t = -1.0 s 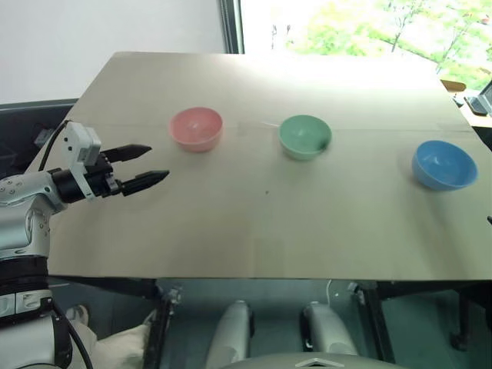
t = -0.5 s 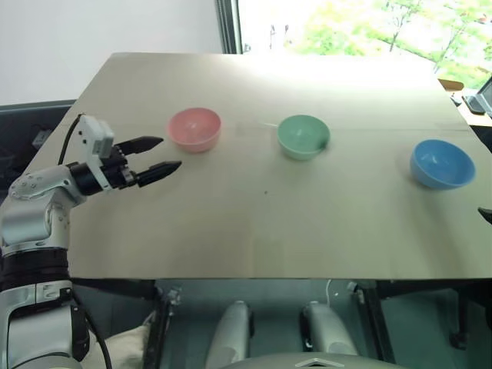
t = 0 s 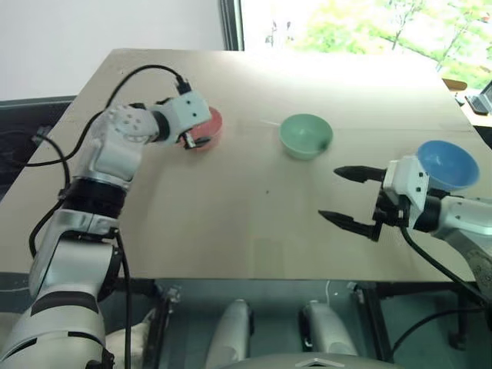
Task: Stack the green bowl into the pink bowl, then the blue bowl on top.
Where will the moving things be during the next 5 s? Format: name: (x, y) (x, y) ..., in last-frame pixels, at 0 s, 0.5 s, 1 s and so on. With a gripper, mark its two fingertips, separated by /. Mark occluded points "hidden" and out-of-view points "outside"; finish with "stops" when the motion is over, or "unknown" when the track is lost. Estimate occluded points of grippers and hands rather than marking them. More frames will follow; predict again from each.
pink bowl: (196, 129) (204, 127) (241, 140) (256, 157) (271, 175) (274, 178) stops
green bowl: (304, 136) (304, 136) (304, 136) (301, 135) (297, 133) (299, 127) (304, 116) (280, 159) (279, 174) (277, 174) (273, 175)
blue bowl: (444, 162) (444, 162) (444, 162) (444, 162) (444, 162) (444, 162) (444, 162) (444, 162) (444, 162) (442, 158) (425, 142)
left gripper: (202, 121)/(212, 138) (220, 146)/(224, 151) (241, 159)/(245, 165) (232, 156)/(239, 174) (223, 154)/(233, 183) (216, 154)/(228, 185) (219, 152)/(233, 184) (218, 150)/(232, 181) (229, 150)/(240, 184) (242, 147)/(248, 184) (245, 146)/(249, 186)
right gripper: (334, 171)/(318, 211) (341, 155)/(321, 193) (350, 154)/(328, 190) (336, 144)/(322, 179) (323, 134)/(315, 168) (304, 140)/(301, 164) (299, 144)/(295, 154) (294, 165)/(286, 185) (355, 140)/(335, 171) (427, 146)/(400, 164) (431, 155)/(410, 164)

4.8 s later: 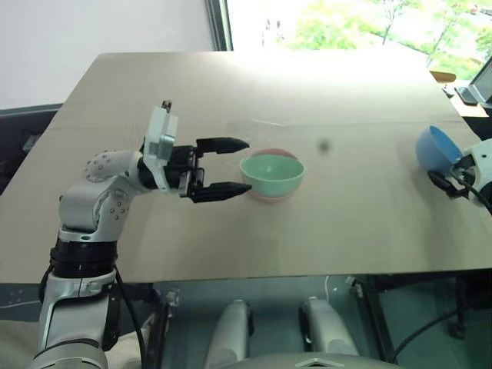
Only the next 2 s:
blue bowl: (440, 152) (402, 127) (278, 141) (281, 167) (284, 165)
left gripper: (250, 146)/(252, 187) (238, 146)/(244, 184) (217, 157)/(223, 190) (212, 161)/(221, 195) (219, 157)/(231, 191)
right gripper: (451, 163)/(427, 172) (400, 144)/(384, 152) (277, 167)/(266, 178) (278, 183)/(276, 195) (324, 139)/(307, 178)

